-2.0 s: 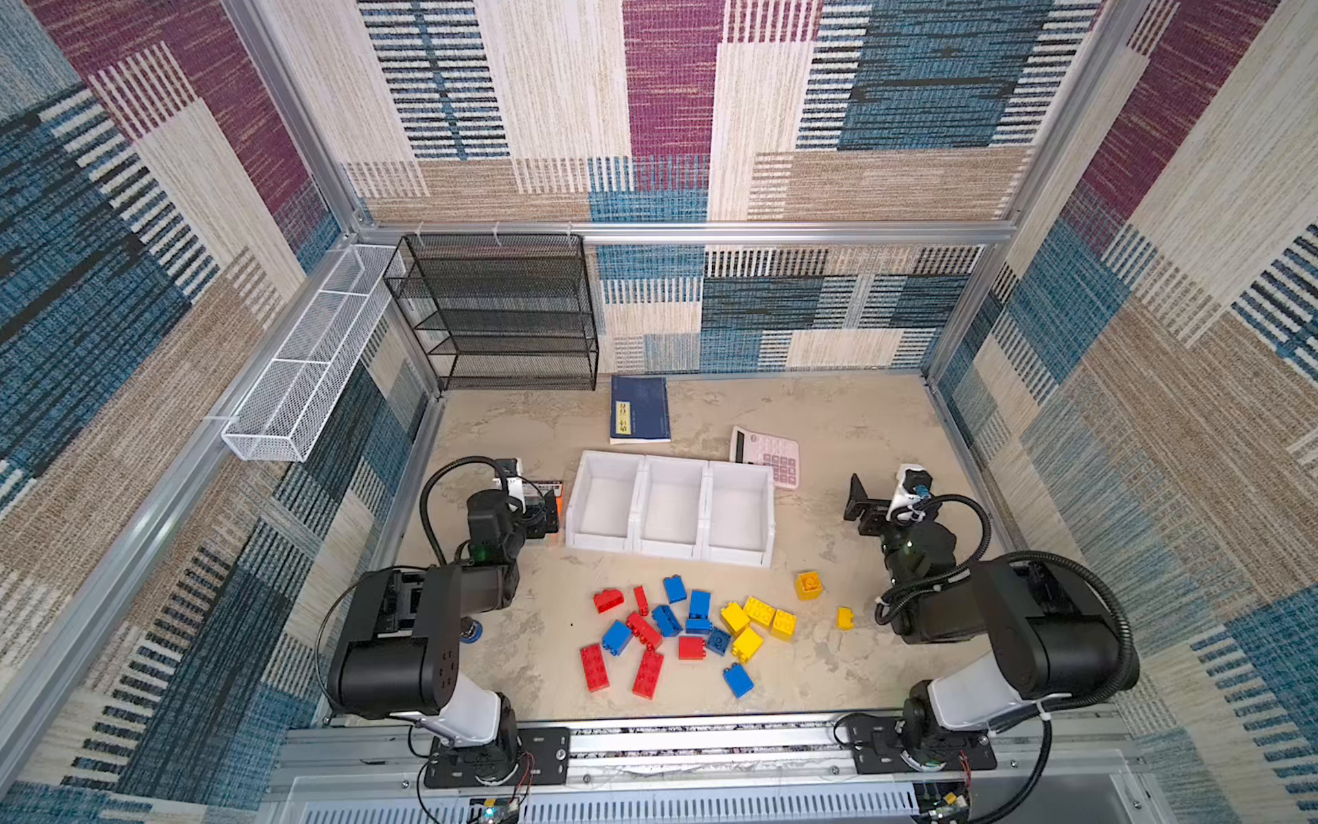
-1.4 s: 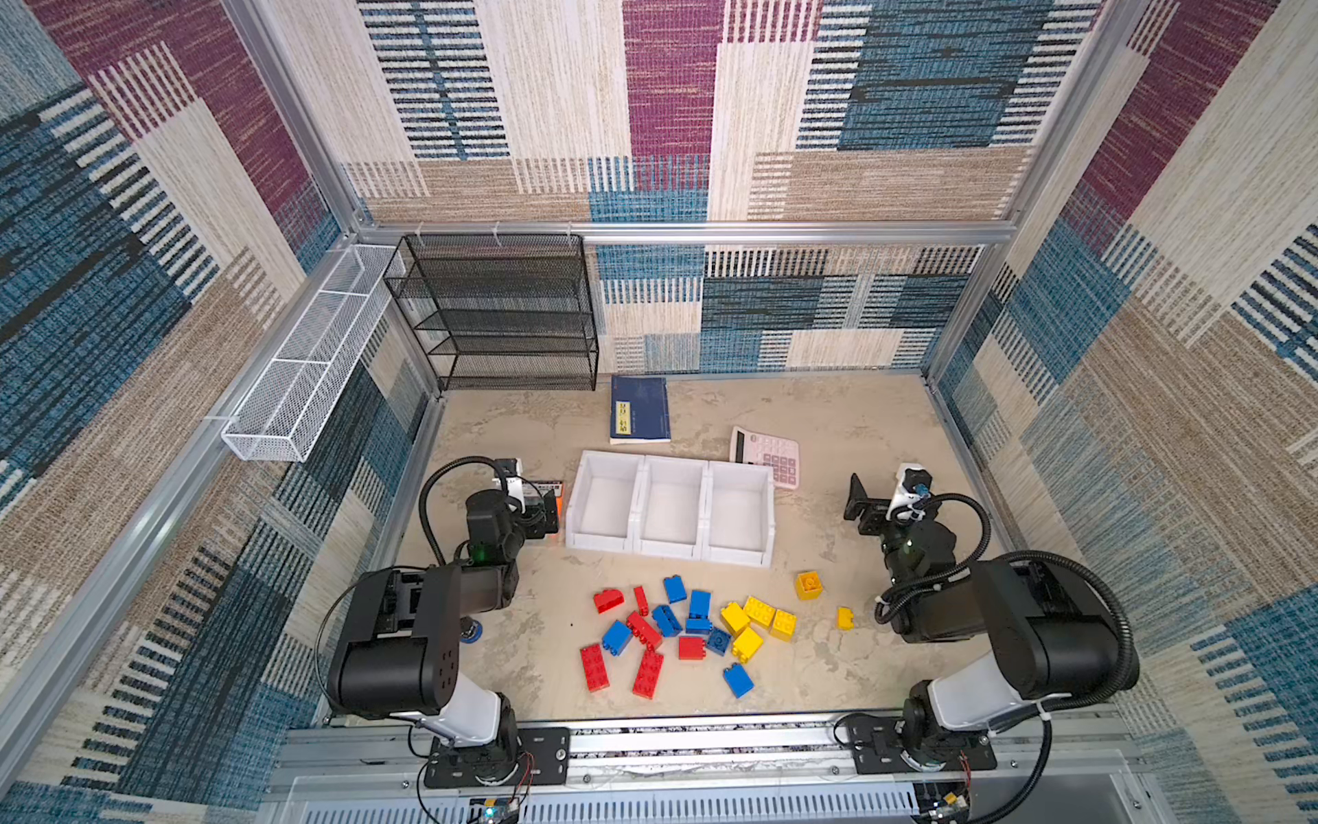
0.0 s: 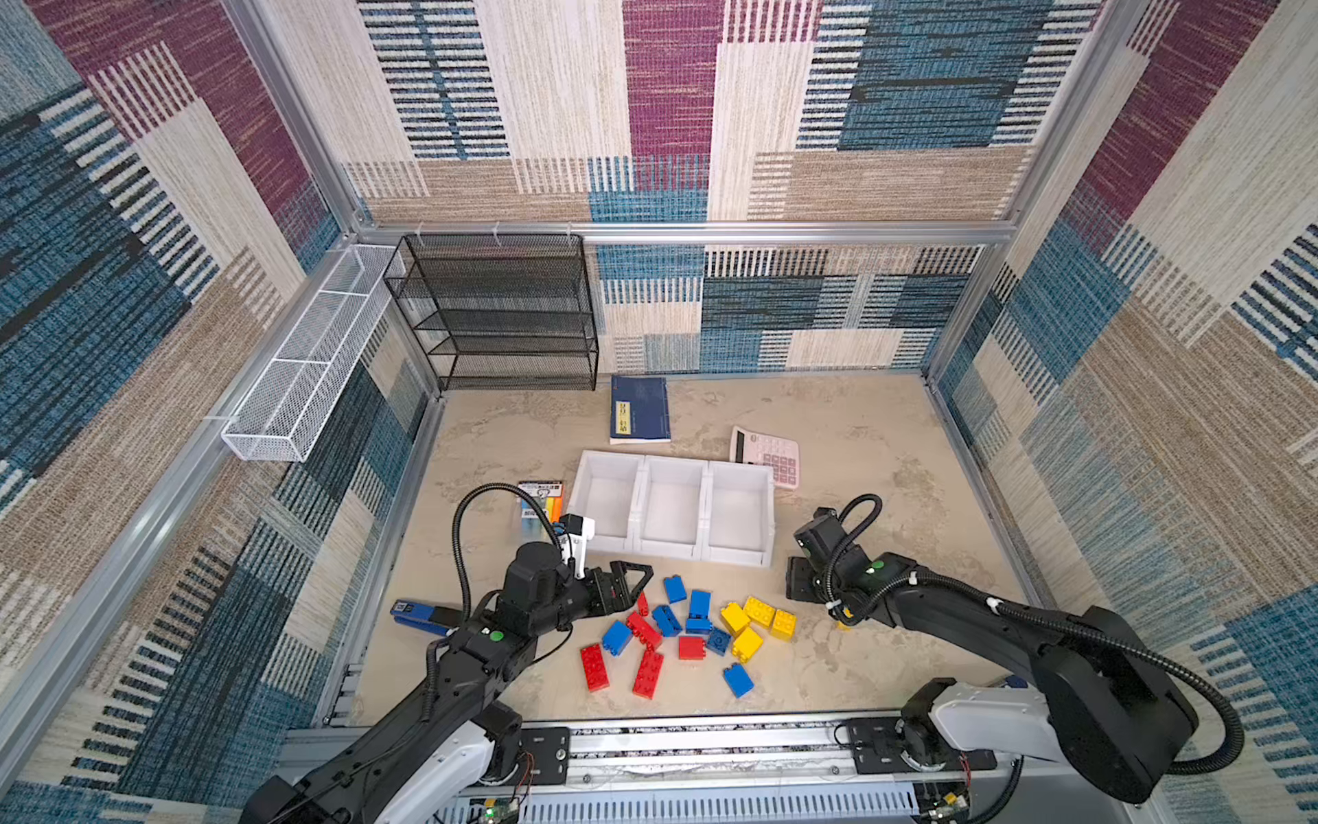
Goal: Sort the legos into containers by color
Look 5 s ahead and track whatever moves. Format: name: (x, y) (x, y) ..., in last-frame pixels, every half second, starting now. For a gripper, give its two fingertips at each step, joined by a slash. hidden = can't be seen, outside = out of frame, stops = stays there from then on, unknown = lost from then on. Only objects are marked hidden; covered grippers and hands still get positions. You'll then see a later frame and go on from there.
red lego brick: (593, 667) (593, 667) (593, 667) (593, 667) (593, 667) (593, 667) (593, 667) (593, 667) (573, 672) (490, 692) hidden
red lego brick: hidden hidden (607, 599) hidden hidden hidden hidden (607, 599) hidden (636, 600) (649, 587)
blue lego brick: (616, 637) (616, 637) (616, 637) (616, 637) (616, 637) (616, 637) (616, 637) (616, 637) (620, 642) (638, 668) (638, 678)
robot's left gripper: (616, 578)/(651, 571) (618, 571)/(651, 563) (582, 574)/(618, 557) (588, 579)/(623, 561) (582, 588)/(619, 572) (575, 617)/(621, 606) (580, 601)/(625, 600) (586, 593)/(624, 598) (602, 598)/(629, 604) (606, 603)/(615, 605) (604, 590)/(617, 592)
robot's right gripper: (788, 577)/(820, 581) (789, 561)/(807, 563) (742, 508)/(759, 508) (731, 510)/(759, 508) (745, 512)/(775, 511) (756, 535)/(788, 535) stops

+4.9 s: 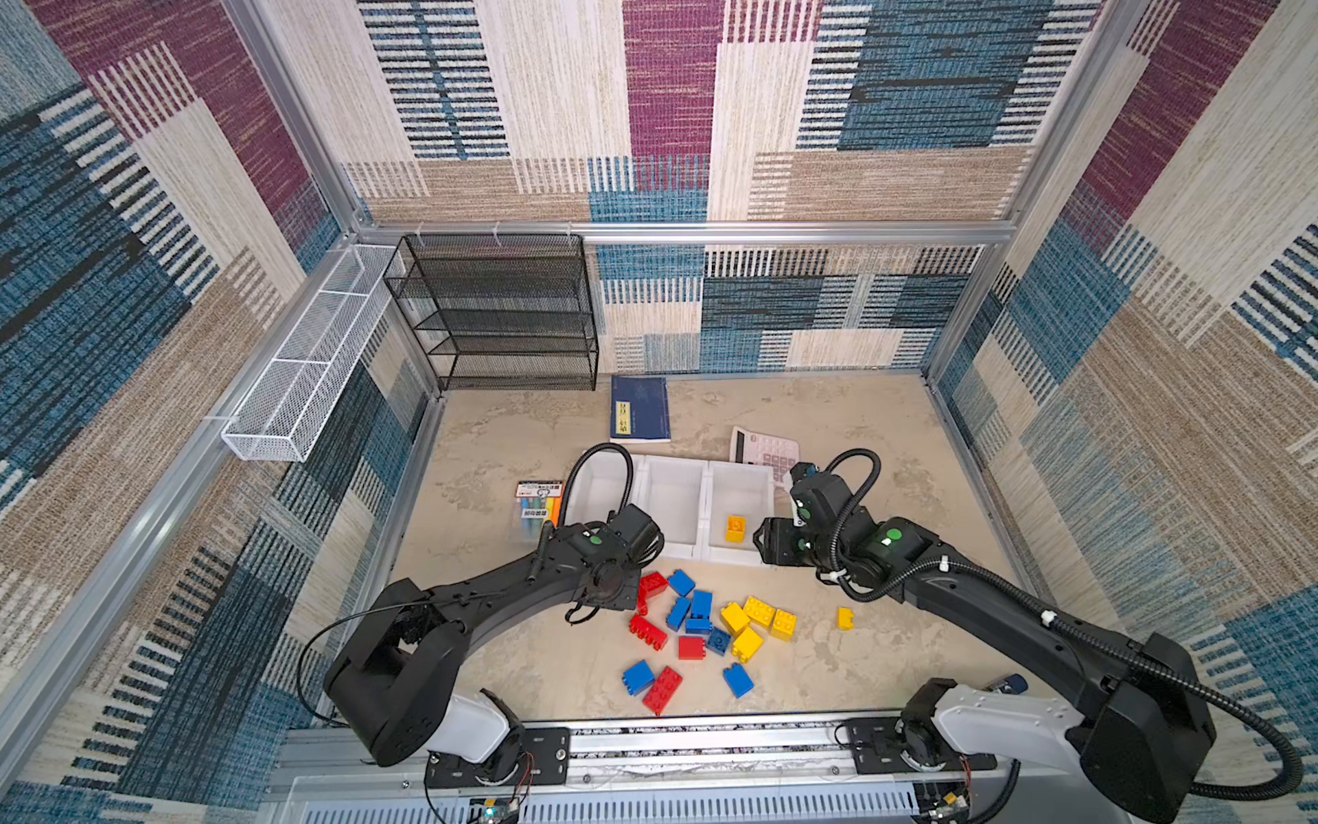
red lego brick: hidden hidden (379, 669) hidden hidden hidden hidden (379, 669) hidden (432, 614) (504, 553)
robot's left gripper: (605, 592)/(618, 594) (592, 575)/(615, 575) (464, 608)/(510, 569) (397, 672)/(426, 608) (383, 697)/(404, 634) (370, 705)/(389, 647) (367, 702)/(387, 650) (372, 693)/(391, 652) (383, 680)/(396, 651) (419, 633)/(428, 602) (495, 566)/(508, 540)

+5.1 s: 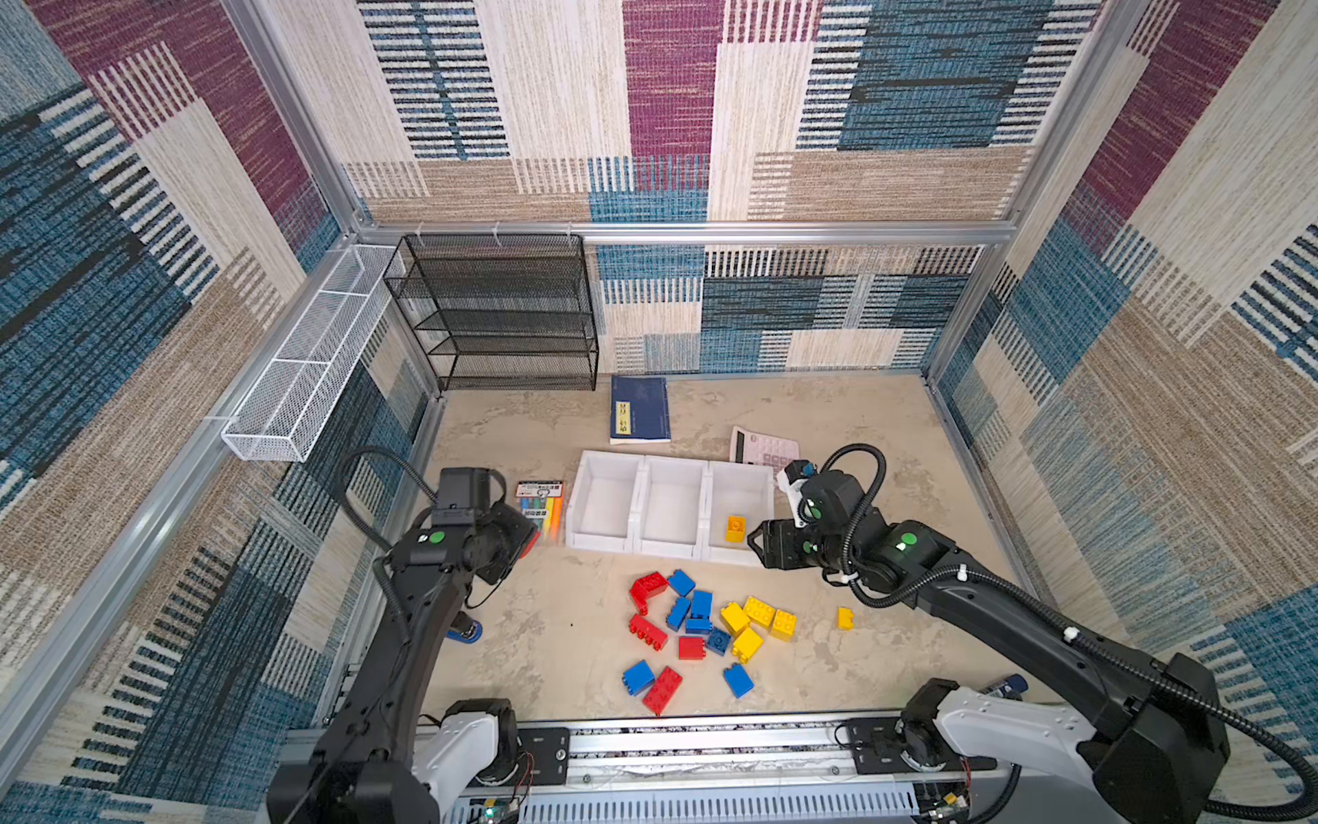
red lego brick: (523, 540) (581, 488) (603, 484) (614, 493) stops
blue lego brick: (700, 604) (700, 604) (700, 604) (700, 604) (700, 604) (700, 604) (700, 604) (703, 608) (698, 600) (692, 539) (692, 510)
robot's left gripper: (515, 549)/(531, 525) (572, 492)/(590, 475) (590, 486)/(612, 469) (589, 483)/(619, 462) (562, 516)/(597, 497) (539, 568)/(574, 549) (544, 590)/(578, 572) (551, 602)/(584, 584) stops
robot's right gripper: (748, 540)/(782, 538) (754, 541)/(789, 539) (754, 542)/(789, 542) (754, 543)/(789, 543) (753, 563)/(784, 562) (704, 589)/(735, 584) (687, 595)/(717, 593) (691, 598)/(708, 598) (694, 599)/(711, 599) (676, 497)/(693, 496) (670, 489)/(705, 482)

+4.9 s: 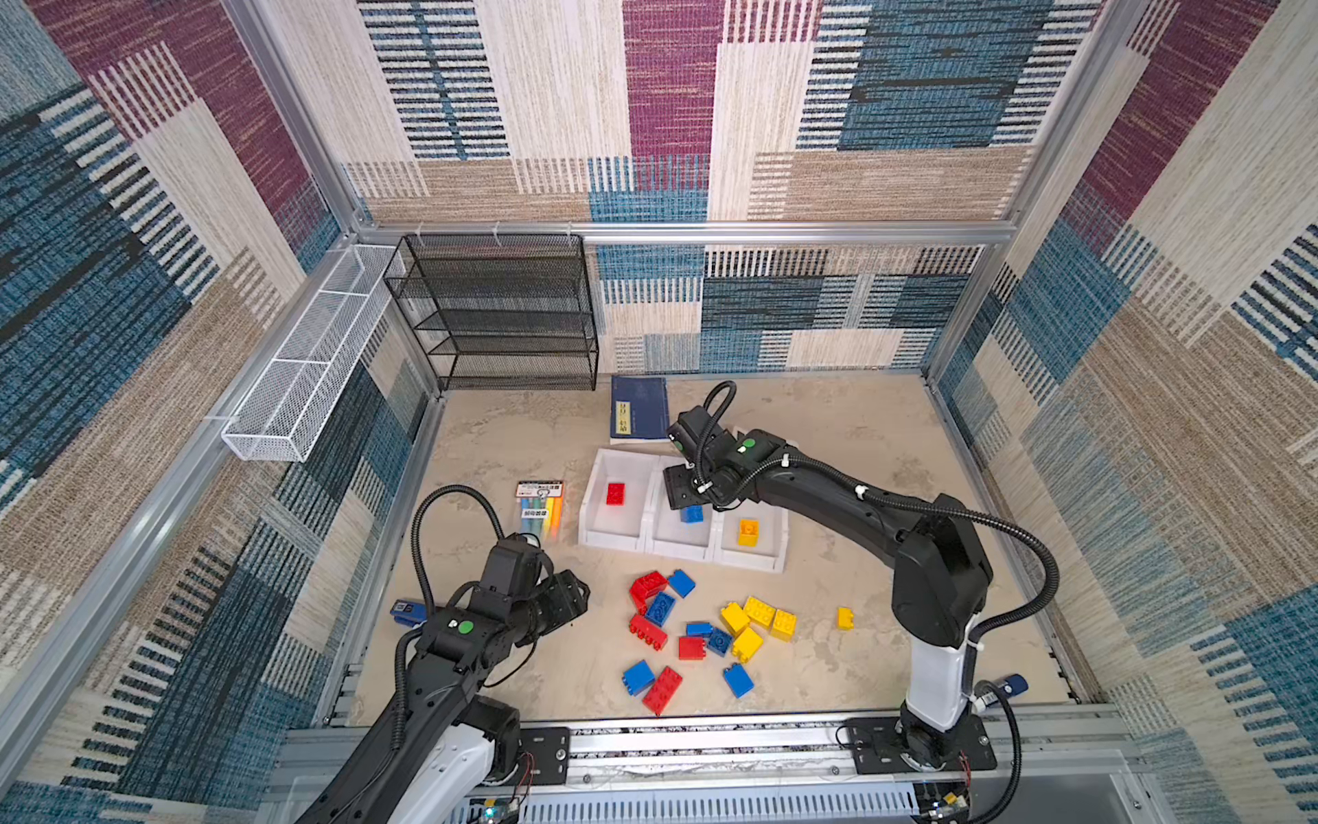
red lego brick: (649, 587) (649, 587) (649, 587) (652, 585) (656, 583) (658, 584) (661, 570) (628, 515) (618, 505) (617, 520) (616, 525)
robot's left gripper: (556, 609)/(588, 590) (561, 615)/(594, 596) (604, 597)/(636, 587) (632, 587)/(656, 582) (637, 586)/(656, 582) (641, 583)/(652, 580) (643, 573)/(652, 571) (607, 508)/(616, 504) (604, 490)/(612, 486) (602, 497)/(622, 486) (588, 532)/(609, 520)
robot's right gripper: (669, 492)/(703, 485) (682, 497)/(717, 492) (707, 523)/(743, 520) (715, 531)/(751, 531) (715, 533)/(751, 533) (717, 537)/(753, 537) (717, 538)/(753, 538) (718, 537)/(754, 537) (721, 539)/(756, 539) (722, 539)/(758, 540) (743, 570)/(778, 571)

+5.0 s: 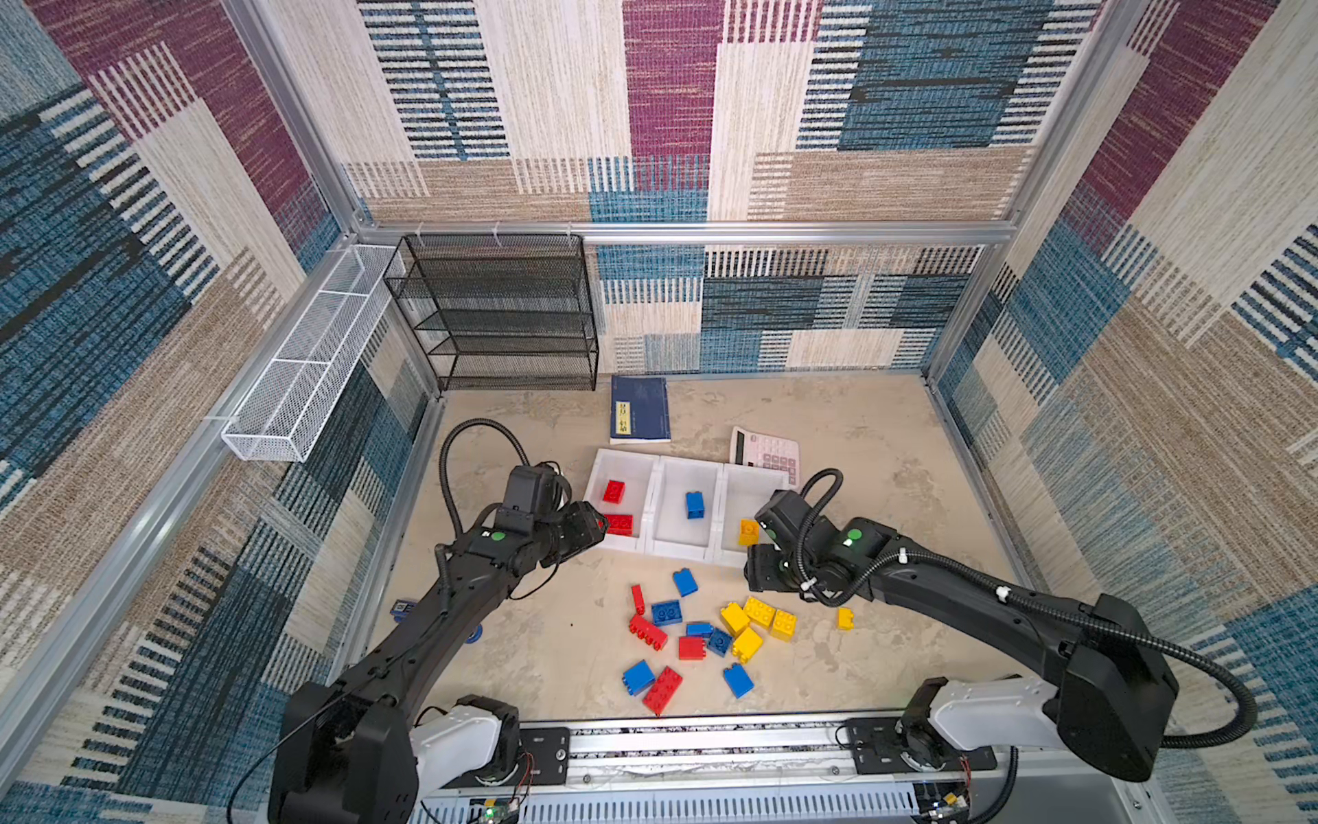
yellow lego brick: (783, 622) (783, 622) hidden hidden hidden (758, 511) stops
robot's left gripper: (586, 534)/(608, 522) (572, 569)/(593, 556) (572, 575)/(593, 560) (571, 578)/(592, 562) (566, 591)/(587, 575) (565, 596)/(586, 578) (566, 599)/(587, 582) (600, 601)/(622, 587) (626, 589)/(648, 579) (637, 591)/(649, 587) (640, 572)/(647, 570)
robot's right gripper: (745, 573)/(781, 574) (774, 611)/(808, 616) (779, 623)/(797, 625) (750, 547)/(768, 548) (755, 497)/(772, 497) (743, 489)/(781, 487) (747, 490)/(787, 489) (758, 509)/(798, 510) (766, 522)/(806, 526) stops

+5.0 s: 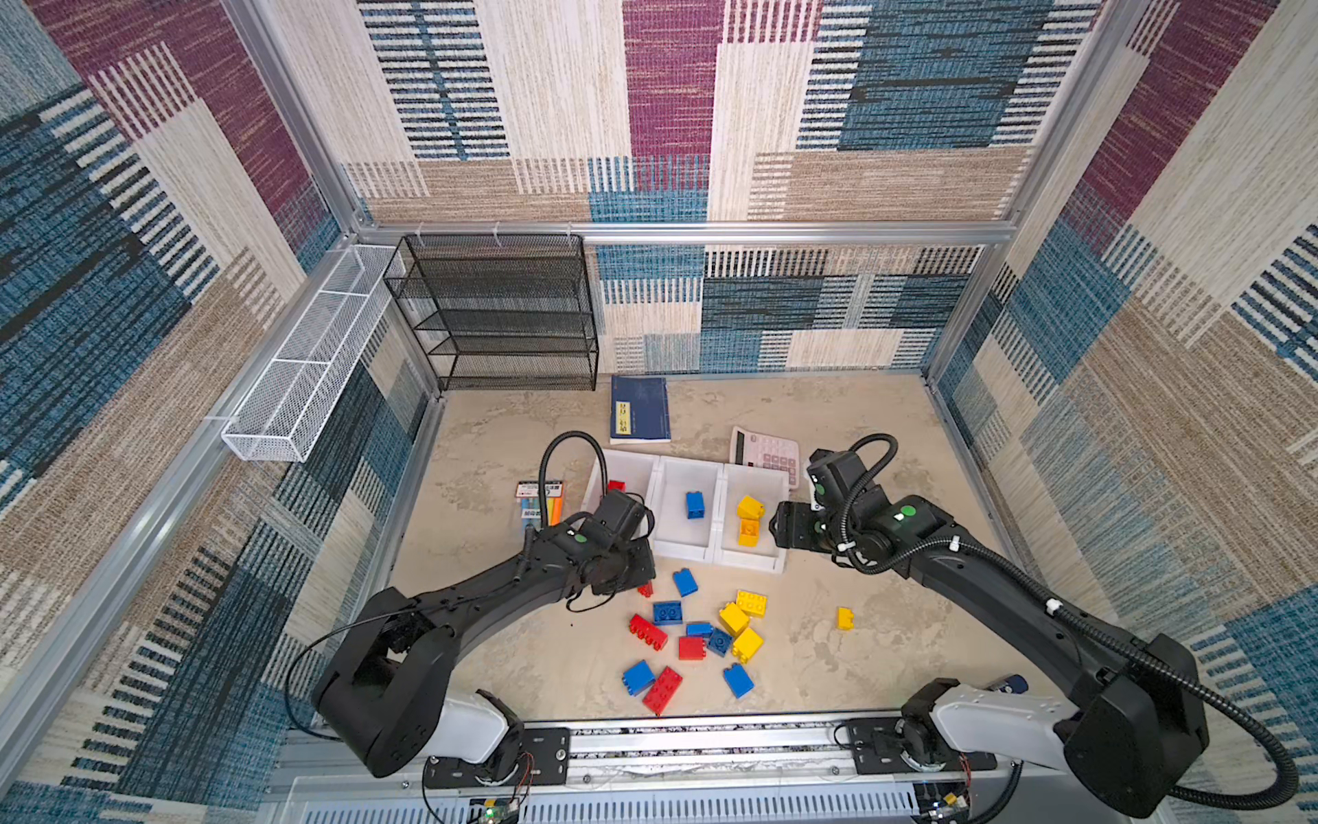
thin red lego brick: (643, 585) (610, 494) (632, 490) stops
robot's left gripper: (640, 572)/(647, 570) (604, 484)/(611, 481) (617, 483)/(632, 476) (605, 503)/(624, 494) (581, 558)/(601, 545) (569, 587)/(589, 573) (569, 596)/(588, 581) stops
robot's right gripper: (771, 526)/(811, 531) (771, 527)/(809, 532) (773, 529)/(813, 534) (770, 531)/(809, 536) (732, 574)/(768, 573) (676, 574)/(708, 566) (675, 586)/(702, 575) (674, 588)/(696, 579) (675, 590)/(692, 583) (663, 526)/(680, 518) (666, 509)/(693, 497)

